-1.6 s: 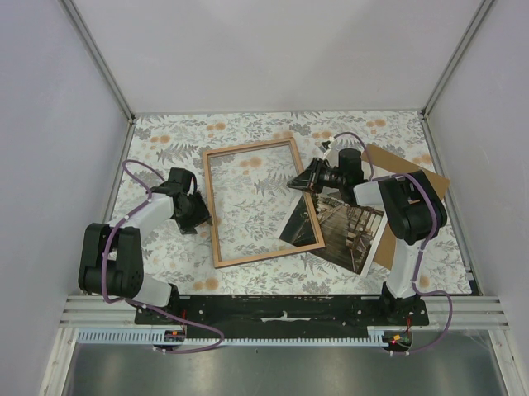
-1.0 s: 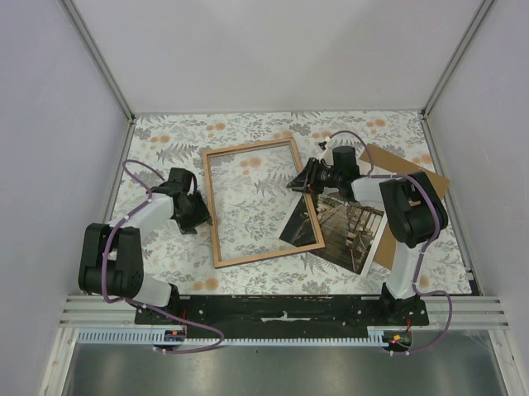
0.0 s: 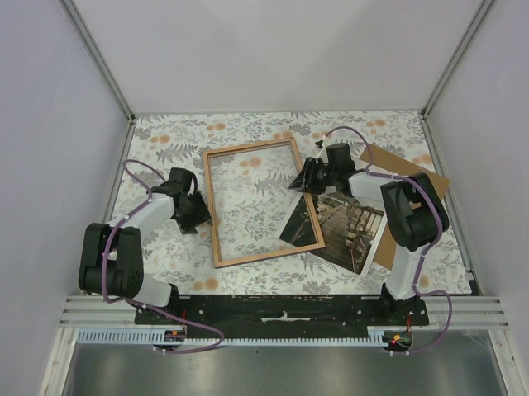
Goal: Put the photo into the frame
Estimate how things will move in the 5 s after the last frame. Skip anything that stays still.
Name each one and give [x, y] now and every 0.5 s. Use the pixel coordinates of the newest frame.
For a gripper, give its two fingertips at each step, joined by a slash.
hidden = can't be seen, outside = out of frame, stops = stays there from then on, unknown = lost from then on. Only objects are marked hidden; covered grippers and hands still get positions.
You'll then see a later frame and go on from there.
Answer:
wooden picture frame: [259, 200] [259, 200] [259, 200] [259, 200] [259, 200] [259, 200] [259, 200] [256, 198] [235, 189] [216, 189] [215, 189]
robot's left gripper: [198, 232]/[212, 224] [198, 232]/[212, 224] [198, 232]/[212, 224] [198, 232]/[212, 224] [198, 232]/[212, 224] [194, 230]/[211, 222] [190, 226]/[207, 217] [189, 228]/[206, 219] [189, 228]/[206, 219] [188, 222]/[206, 213] [192, 221]/[210, 212]
robot's right gripper: [290, 187]/[298, 189] [291, 184]/[300, 186] [293, 184]/[304, 186] [296, 183]/[307, 184] [302, 181]/[314, 183] [310, 203]/[322, 205] [310, 211]/[316, 211] [308, 213]/[313, 213] [286, 205]/[290, 205] [262, 206]/[266, 207] [256, 203]/[278, 205]

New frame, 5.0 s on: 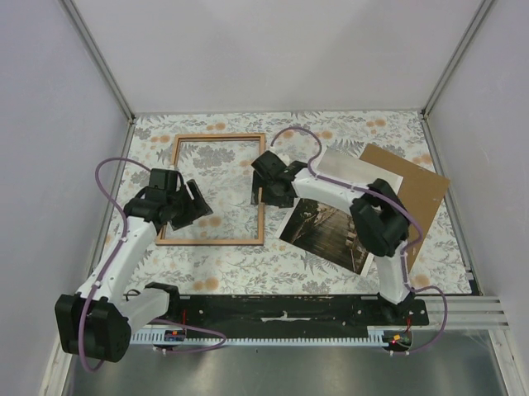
landscape photo print: [342, 210] [342, 210] [342, 210] [342, 210] [342, 209] [341, 208] [341, 206] [341, 203] [348, 192] [349, 178] [344, 170]
robot's left gripper: [193, 221]/[211, 211] [254, 215]/[273, 214] [276, 209]/[294, 210] [277, 214]/[294, 215] [279, 213]/[296, 215] [282, 211]/[299, 214] [283, 211]/[300, 213] [282, 210]/[299, 213] [295, 201]/[315, 212] [306, 209]/[325, 226] [318, 201]/[335, 220]
robot's right gripper: [257, 203]/[280, 205] [346, 213]/[369, 227] [357, 236]/[375, 256] [357, 238]/[373, 259] [355, 243]/[371, 264] [351, 239]/[366, 258] [350, 237]/[359, 251] [355, 246]/[356, 248] [367, 222]/[367, 222] [352, 187]/[352, 187] [346, 174]/[346, 174]

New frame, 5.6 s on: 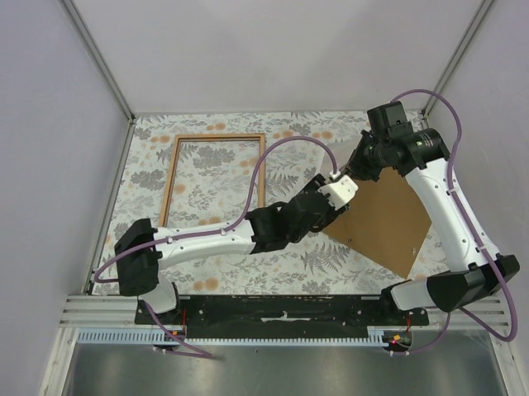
landscape photo print: [341, 168] [338, 166] [310, 141] [258, 118] [206, 184] [210, 186] [212, 186] [214, 187] [216, 187] [216, 186] [213, 190]
robot's left gripper: [321, 188]/[335, 203] [335, 192]/[335, 192] [312, 170]/[312, 170] [212, 134]/[212, 134] [177, 213]/[177, 213] [186, 220]/[186, 220] [187, 224]/[187, 224] [186, 225]/[186, 225] [185, 224]/[185, 224] [182, 215]/[182, 215] [180, 221]/[180, 221]
robot's right gripper: [343, 173]/[343, 173] [341, 173]/[341, 173] [340, 117]/[367, 136] [338, 117]/[362, 136] [319, 151]/[342, 166] [316, 154]/[339, 168] [315, 154]/[338, 167] [316, 156]/[339, 169] [315, 154]/[338, 166] stops

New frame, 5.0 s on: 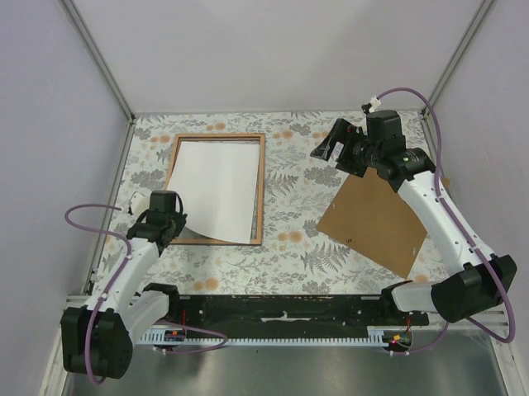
robot's left gripper: [180, 221]/[180, 221] [184, 231]/[184, 231] [185, 221]/[185, 221] [182, 226]/[189, 214] [166, 225]/[178, 208] [213, 213]/[225, 209] [303, 193]/[317, 197] [322, 203]/[333, 207] [326, 206]/[336, 211] [330, 204]/[337, 207] [331, 203]/[334, 205]
robot's right gripper: [313, 153]/[335, 165] [313, 154]/[336, 165] [313, 155]/[336, 165] [313, 155]/[336, 165] [313, 157]/[336, 166] [330, 176]/[354, 186] [381, 193]/[403, 212] [386, 189]/[406, 209] [383, 188]/[403, 208] stops

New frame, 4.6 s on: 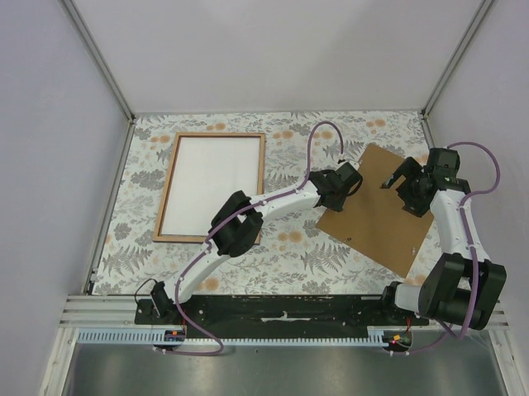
brown backing board: [384, 207] [384, 207] [368, 205] [332, 205] [325, 204] stops
robot's left gripper: [331, 204]/[336, 206] [331, 203]/[333, 204] [318, 206]/[318, 206] [277, 212]/[277, 212] [274, 210]/[274, 210] [269, 205]/[276, 207] [271, 208]/[276, 210] [273, 210]/[279, 212] [274, 211]/[281, 213] [275, 214]/[280, 216] [277, 214]/[278, 215]
robot's right gripper: [383, 187]/[403, 206] [382, 186]/[402, 206] [374, 187]/[394, 205] [347, 195]/[369, 208] stops

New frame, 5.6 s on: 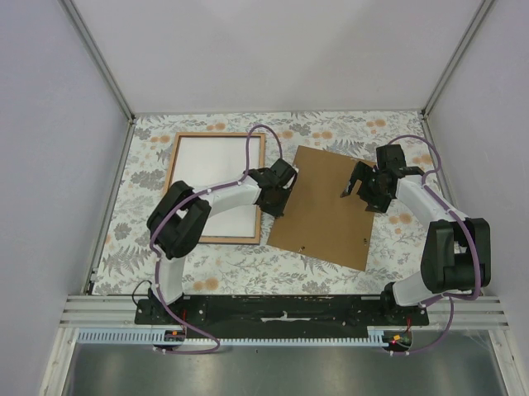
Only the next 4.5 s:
robot's right gripper: [343, 195]/[365, 208] [343, 193]/[366, 206] [343, 192]/[366, 204] [343, 192]/[366, 205] [343, 193]/[366, 205] [346, 201]/[369, 214] [353, 228]/[374, 240] [357, 237]/[371, 246] [361, 239]/[370, 245] [366, 241]/[366, 241]

